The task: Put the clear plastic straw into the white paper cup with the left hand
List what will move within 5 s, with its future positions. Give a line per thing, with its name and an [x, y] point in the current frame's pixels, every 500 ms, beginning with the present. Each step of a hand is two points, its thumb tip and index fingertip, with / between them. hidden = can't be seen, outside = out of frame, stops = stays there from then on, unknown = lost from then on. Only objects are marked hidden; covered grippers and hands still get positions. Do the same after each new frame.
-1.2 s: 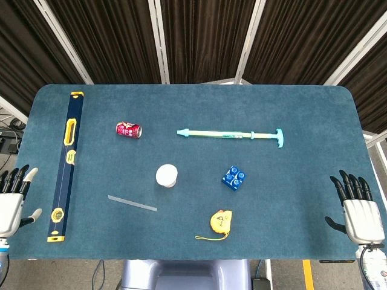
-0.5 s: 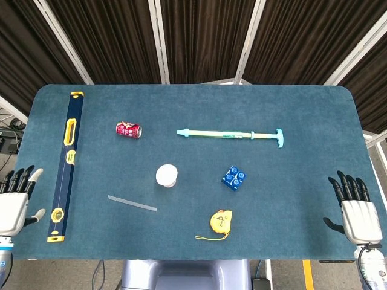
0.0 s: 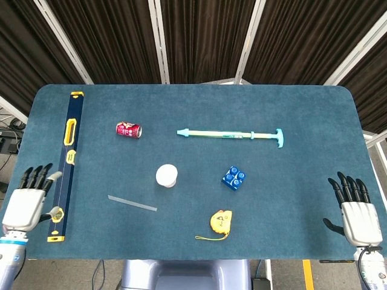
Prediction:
clear plastic straw: [132, 203] [132, 203] [132, 203] [132, 203] [132, 203] [131, 201] [133, 189] [137, 171] [158, 164] [169, 168] [175, 172]
left robot hand: [58, 208]/[61, 173] [104, 204]/[108, 191] [130, 205]/[134, 196] [134, 209]/[139, 199] [136, 210]/[139, 202] [136, 207]/[138, 201] [138, 194]/[138, 188] [142, 174]/[140, 169] [159, 169]/[161, 162] [170, 172]/[170, 164] [170, 176]/[170, 163]

